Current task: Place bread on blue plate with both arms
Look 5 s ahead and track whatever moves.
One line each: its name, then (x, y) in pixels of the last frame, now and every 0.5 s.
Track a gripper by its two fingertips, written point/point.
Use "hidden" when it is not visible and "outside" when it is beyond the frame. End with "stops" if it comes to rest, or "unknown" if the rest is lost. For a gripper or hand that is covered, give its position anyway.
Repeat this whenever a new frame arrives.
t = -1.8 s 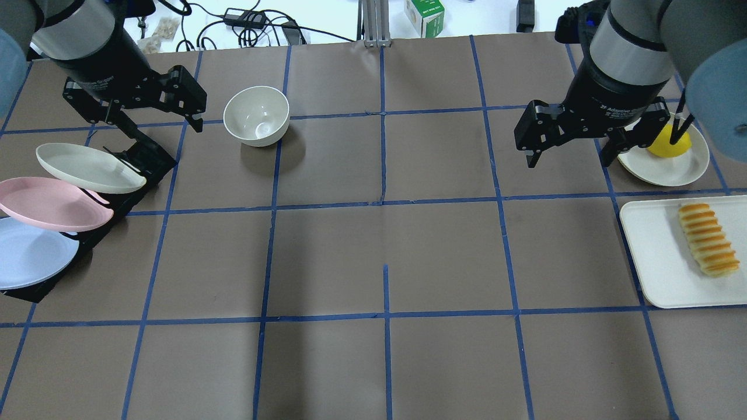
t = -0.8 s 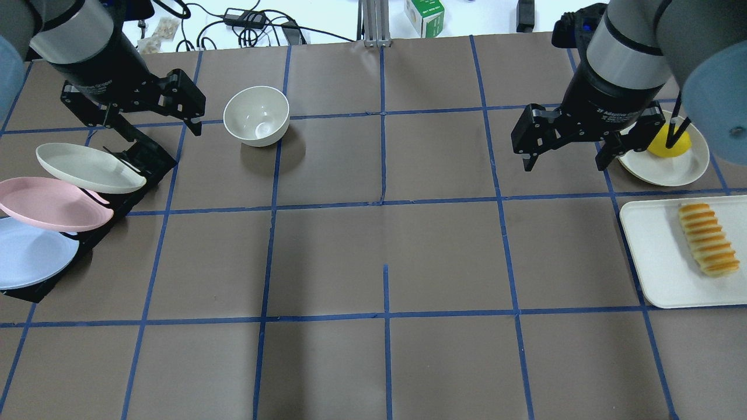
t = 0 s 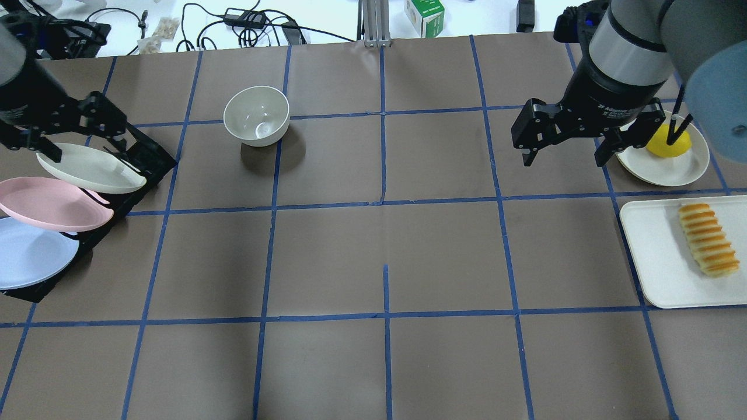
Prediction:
blue plate: (23, 253) (23, 253) (23, 253) (23, 253) (23, 253) (23, 253) (23, 253) (21, 253) (14, 253) (4, 250) (0, 244)
ridged golden bread: (708, 239) (708, 239) (708, 239) (708, 239) (708, 239) (708, 239) (708, 239) (708, 239) (710, 239) (717, 236) (725, 223)
robot's left gripper: (57, 157)/(117, 148) outside outside outside outside outside outside outside outside outside outside
robot's right gripper: (527, 162)/(593, 163) (552, 168)/(614, 172) (623, 172)/(683, 172) (678, 174)/(735, 171) (704, 188)/outside (699, 206)/outside (685, 226)/(732, 227) (679, 232)/(724, 234) (681, 234)/(721, 236) (703, 232)/(717, 232) (719, 219)/(728, 219)

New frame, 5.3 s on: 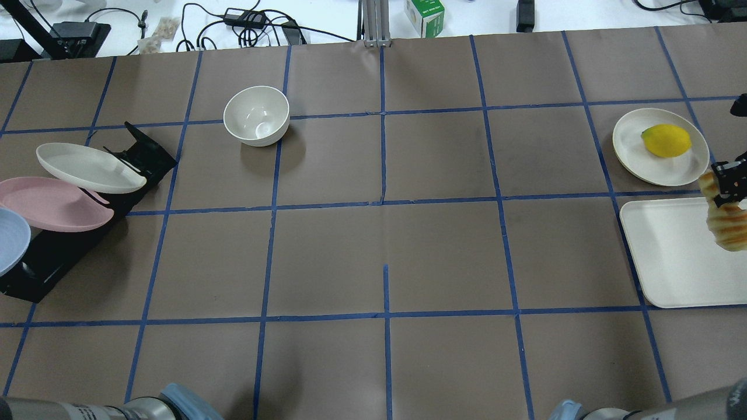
blue plate: (0, 243) (45, 198) (135, 167) (263, 155) (337, 164) (364, 182) (368, 196) (371, 210) stops
ridged golden bread: (726, 212) (696, 190) (657, 176) (603, 170) (564, 170) (534, 171) (488, 176) (443, 180) (411, 192) (389, 205) (379, 212)
robot's left gripper: outside outside (112, 153)/(112, 153) (235, 159)/(235, 159) (297, 171)/(297, 171) (321, 193)/(321, 193) (327, 211)/(327, 211) (320, 220)/(333, 215) (246, 201)/(284, 185) (147, 178)/(199, 169) (115, 154)/(178, 149)
robot's right gripper: (719, 206)/(725, 207) (691, 180)/(698, 181) (644, 161)/(651, 162) (595, 153)/(603, 155) (563, 156)/(570, 157) (531, 153)/(537, 155) (481, 151)/(487, 153) (439, 156)/(445, 157) (408, 172)/(414, 172) (383, 187)/(389, 188) (374, 197)/(380, 197)

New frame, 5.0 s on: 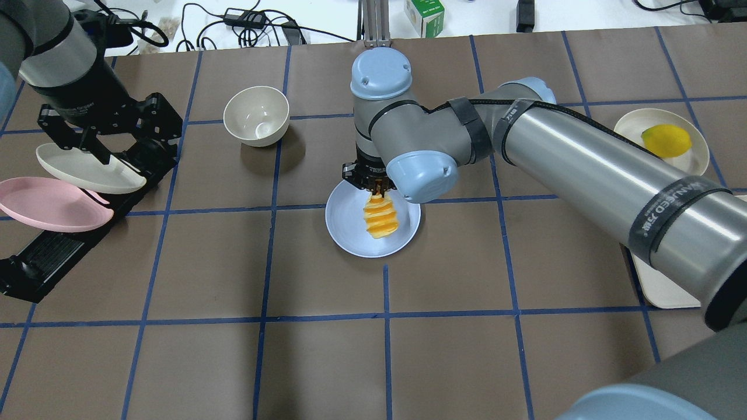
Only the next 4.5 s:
ridged golden bread: (379, 212) (377, 217) (372, 218) (367, 216) stops
robot's left gripper: (115, 154)/(178, 148) (138, 140)/(200, 136) (155, 143)/(213, 139) (134, 139)/(196, 138) (138, 136)/(199, 132) (143, 138)/(204, 133) (150, 140)/(210, 134) (140, 139)/(202, 133) (133, 137)/(197, 132) (141, 138)/(203, 132)
robot's right gripper: (374, 197)/(380, 197) (373, 202)/(378, 202) (364, 203)/(382, 204) (354, 190)/(396, 191) (405, 158)/(452, 160) (458, 150)/(514, 152) (516, 139)/(577, 143) (544, 136)/(609, 139) (528, 142)/(594, 143) (523, 143)/(588, 144)

